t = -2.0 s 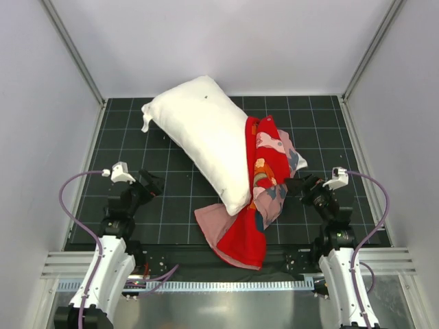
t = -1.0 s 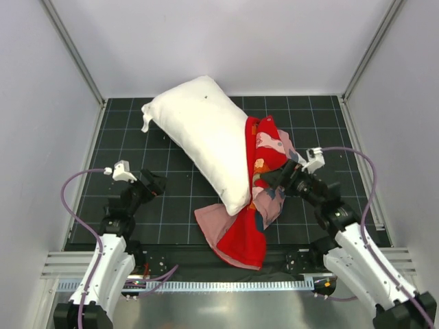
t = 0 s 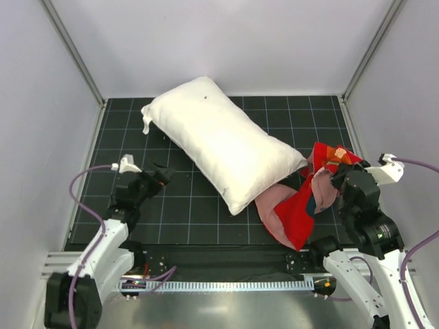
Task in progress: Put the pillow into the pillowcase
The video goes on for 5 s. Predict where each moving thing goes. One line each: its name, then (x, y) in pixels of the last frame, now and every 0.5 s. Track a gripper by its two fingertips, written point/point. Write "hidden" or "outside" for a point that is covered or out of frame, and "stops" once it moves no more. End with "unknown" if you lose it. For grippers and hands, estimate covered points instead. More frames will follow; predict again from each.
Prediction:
white pillow: (219, 142) (228, 134) (228, 114) stops
red patterned pillowcase: (305, 197) (304, 195) (291, 191) (260, 199) (256, 201) (259, 200) (250, 195) (211, 184) (192, 179) (224, 180) (250, 187)
robot's left gripper: (162, 181)/(174, 169) (246, 180)/(259, 174) (243, 150)/(259, 143) (212, 153)/(226, 154) (218, 163)/(228, 168) (238, 166)/(241, 167) (196, 153)/(197, 153) (135, 146)/(135, 146) (105, 126)/(105, 126) (159, 108)/(159, 108) (221, 113)/(245, 117)
robot's right gripper: (343, 165)/(345, 166) (340, 162)/(342, 163) (312, 156)/(314, 156) (273, 158)/(274, 157) (272, 156)/(273, 155) (271, 154)/(272, 154) (281, 155)/(284, 155) (300, 153)/(302, 153) (292, 152)/(294, 152) (311, 155)/(314, 155) (312, 153)/(335, 167)

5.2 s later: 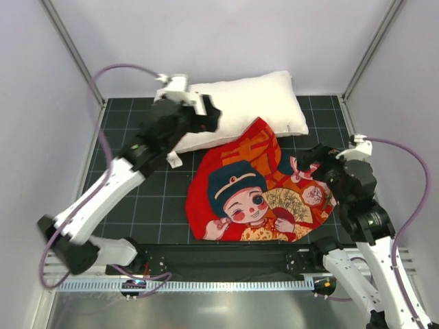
red patterned pillowcase: (257, 190) (261, 191) (261, 190) (262, 189) (265, 188) (251, 194) (215, 210) (215, 208) (212, 207) (206, 206) (204, 206)
robot's left gripper: (194, 110)/(220, 111) (134, 157)/(160, 149) (128, 168)/(154, 161) (129, 173)/(155, 167) (133, 173)/(159, 168) (135, 174)/(160, 168) (100, 178)/(124, 163) (120, 173)/(145, 163) (126, 173)/(151, 165) (153, 173)/(175, 170) (174, 182)/(195, 181)
robot's right gripper: (297, 151)/(319, 159) (210, 221)/(225, 208) (203, 223)/(208, 219) (212, 205)/(213, 205) (219, 192)/(220, 191) (176, 195)/(176, 195) (153, 166)/(165, 158) (263, 178)/(287, 180) (282, 202)/(288, 204) (220, 201)/(240, 197) (249, 189)/(268, 189)

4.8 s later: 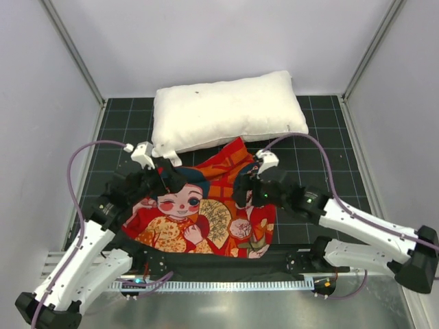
red patterned pillowcase: (204, 206) (204, 206) (205, 206) (203, 206) (190, 204) (186, 204) (176, 204) stops
robot's left gripper: (167, 180)/(187, 178) (216, 195)/(239, 202) (245, 195)/(266, 204) (238, 205)/(238, 205) (208, 202)/(208, 202) (202, 202)/(202, 202) (189, 197)/(190, 197) (198, 188)/(198, 188) (209, 183)/(209, 183) (200, 182)/(200, 182) (197, 179)/(197, 179)
robot's right gripper: (233, 195)/(253, 192) (270, 184)/(289, 191) (285, 182)/(305, 191) (278, 189)/(296, 196) (248, 198)/(263, 200) (230, 194)/(246, 195) (224, 177)/(225, 177) (233, 158)/(234, 158) (239, 145)/(241, 144) (257, 164)/(273, 162) (246, 178)/(259, 175)

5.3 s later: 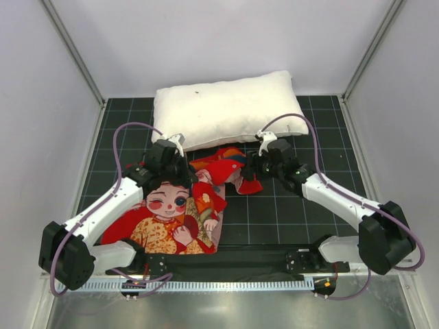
robot's left gripper: (197, 179)/(197, 179) (188, 180)/(199, 179) (217, 167)/(233, 175) (224, 167)/(239, 174) (217, 165)/(225, 167) (218, 171)/(226, 174) (227, 174)/(237, 178) (219, 166)/(219, 166) stops
robot's right gripper: (242, 173)/(254, 170) (241, 161)/(242, 161) (245, 157)/(246, 156) (244, 163)/(245, 163) (248, 164)/(249, 164) (247, 165)/(248, 164) (243, 162)/(245, 162) (243, 162)/(244, 161) (240, 164)/(252, 161) (232, 179)/(242, 176) (225, 169)/(236, 167)

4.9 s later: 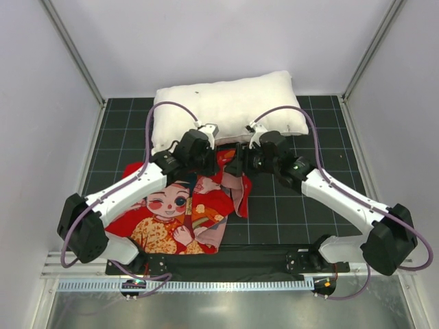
red patterned pillowcase: (176, 204) (176, 204) (177, 204) (177, 204) (177, 201) (176, 199) (185, 196) (185, 201) (186, 201) (190, 199) (193, 198)
robot's left gripper: (219, 169)/(219, 169) (214, 166)/(214, 166) (211, 169)/(224, 173) (215, 177)/(227, 180) (215, 172)/(216, 172) (197, 144)/(197, 143) (182, 145)/(182, 145) (209, 170)/(210, 170) (212, 157)/(212, 157) (227, 170)/(227, 170) (252, 170)/(253, 170)
robot's right gripper: (226, 169)/(236, 168) (222, 170)/(232, 165) (221, 184)/(230, 177) (226, 188)/(229, 185) (227, 185)/(227, 185) (251, 181)/(252, 181) (287, 184)/(288, 185) (263, 175)/(280, 177) (242, 182)/(259, 180) (275, 158)/(276, 158) (282, 155)/(299, 162)

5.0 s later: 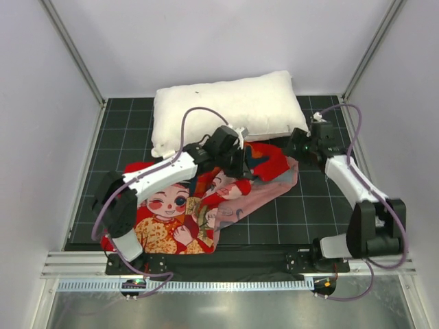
red patterned pillowcase: (193, 198) (191, 197) (191, 196) (190, 196) (189, 196) (187, 194) (187, 194) (187, 194) (190, 197) (196, 200) (202, 202)
robot's left gripper: (250, 177)/(251, 177) (238, 148)/(238, 148) (223, 143)/(224, 143) (223, 146)/(224, 146) (216, 143)/(217, 143) (199, 133)/(200, 133) (202, 135)/(202, 135) (204, 135)/(204, 135) (228, 150)/(228, 150) (249, 171)/(249, 171) (254, 181)/(254, 181)
robot's right gripper: (283, 152)/(300, 159) (258, 174)/(270, 176) (248, 184)/(260, 186) (258, 194)/(261, 195) (231, 184)/(244, 180) (216, 172)/(227, 165) (216, 178)/(220, 174) (218, 174)/(219, 173) (238, 199)/(239, 198) (265, 221)/(266, 221) (269, 214)/(288, 217)

